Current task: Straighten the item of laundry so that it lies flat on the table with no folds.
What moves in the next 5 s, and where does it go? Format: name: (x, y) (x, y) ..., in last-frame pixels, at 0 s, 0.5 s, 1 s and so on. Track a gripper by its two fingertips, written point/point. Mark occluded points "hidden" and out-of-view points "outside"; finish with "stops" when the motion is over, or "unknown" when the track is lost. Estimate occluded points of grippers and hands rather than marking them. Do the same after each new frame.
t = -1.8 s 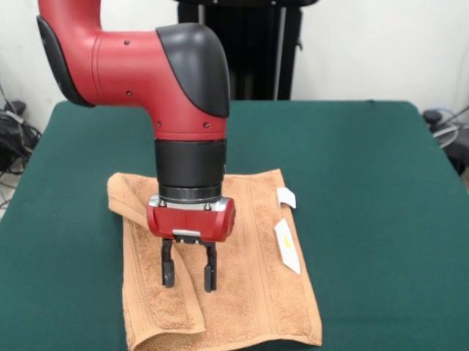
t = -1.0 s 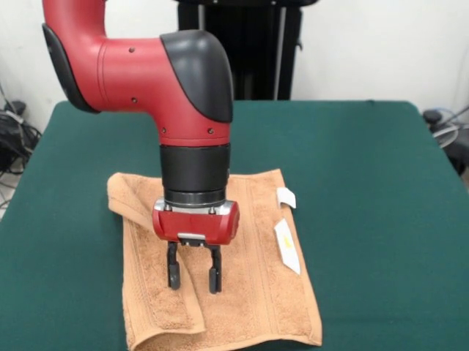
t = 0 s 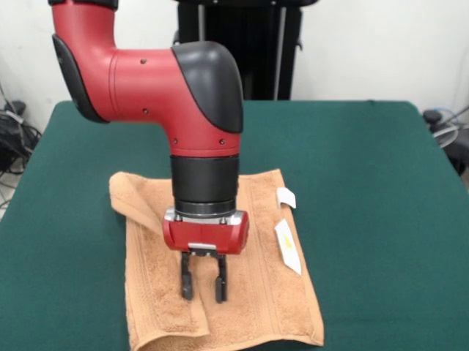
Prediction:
gripper: (221, 299)/(190, 296) (217, 304)/(217, 304) (220, 306)/(220, 306) (244, 308)/(213, 306) (244, 306)/(213, 304) (247, 301)/(215, 299) (240, 296)/(207, 293) (214, 305)/(180, 301) (199, 321)/(166, 316) (191, 322)/(158, 317) (188, 319)/(156, 314)

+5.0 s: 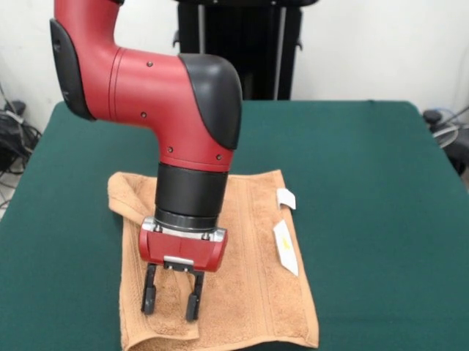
gripper: (188, 319)/(156, 314) (185, 311)/(153, 305) (176, 311)/(144, 306) (179, 318)/(146, 312) (198, 321)/(163, 316) (197, 320)/(163, 316) (195, 323)/(160, 318) (198, 323)/(164, 319) (203, 323)/(170, 319) (209, 325)/(176, 321) (200, 325)/(184, 323)

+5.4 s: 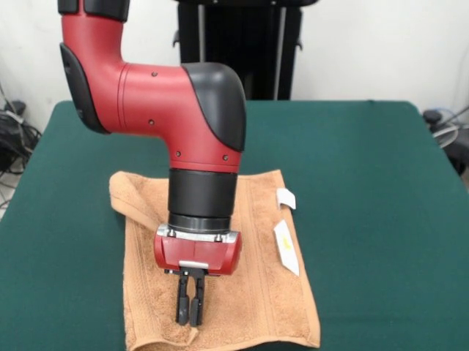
gripper: (192, 324)/(192, 324) (192, 324)/(192, 324) (193, 321)/(193, 321) (198, 319)/(198, 319) (213, 319)/(190, 317) (218, 319)/(185, 316) (218, 312)/(185, 308) (208, 289)/(177, 285) (195, 276)/(165, 272) (184, 266)/(155, 262) (168, 252)/(140, 247)

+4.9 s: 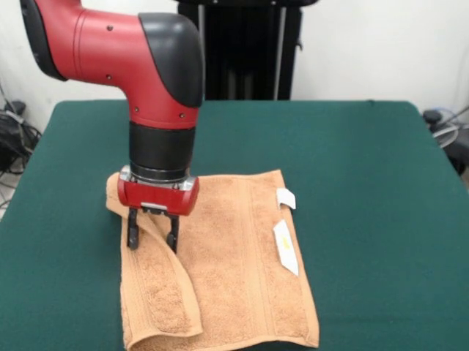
orange towel: (210, 262) (211, 262) (211, 262) (211, 262) (211, 261) (208, 259) (203, 257) (200, 257) (198, 258) (196, 259) (194, 260)
gripper: (169, 253)/(141, 249) (164, 249)/(143, 246) (155, 248)/(155, 248) (155, 245)/(155, 245) (152, 237)/(152, 237) (138, 234)/(138, 234) (121, 238)/(121, 238) (116, 244)/(116, 244) (113, 248)/(113, 248) (108, 252)/(108, 252) (107, 253)/(107, 253)

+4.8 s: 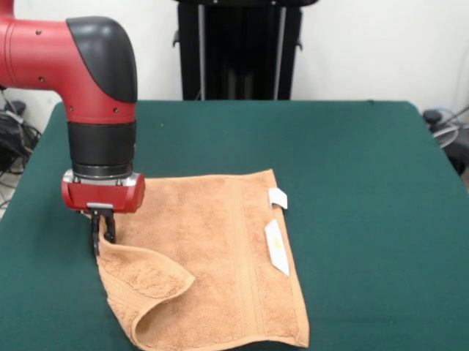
orange towel: (195, 260) (193, 260) (187, 263) (177, 266) (171, 267) stops
gripper: (107, 253)/(107, 253) (106, 254)/(106, 254) (100, 262)/(70, 260) (89, 275)/(58, 273) (81, 282)/(49, 279) (77, 284)/(44, 281) (77, 284)/(45, 281) (78, 280)/(46, 276) (86, 266)/(55, 261) (96, 252)/(65, 248) (103, 245)/(72, 241)

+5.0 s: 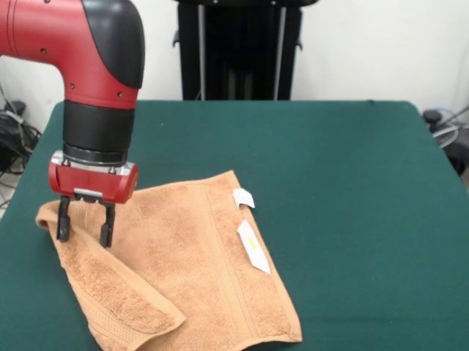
orange towel: (169, 265) (169, 265) (169, 265) (171, 262) (176, 258) (183, 254) (180, 243) (150, 228) (128, 214) (90, 191) (53, 171)
gripper: (103, 245)/(72, 241) (87, 242)/(87, 242) (86, 242)/(86, 242) (75, 227)/(75, 227) (70, 192)/(70, 192) (92, 165)/(92, 165) (95, 137)/(95, 137) (77, 109)/(77, 109) (64, 90)/(64, 90) (36, 60)/(36, 60) outside

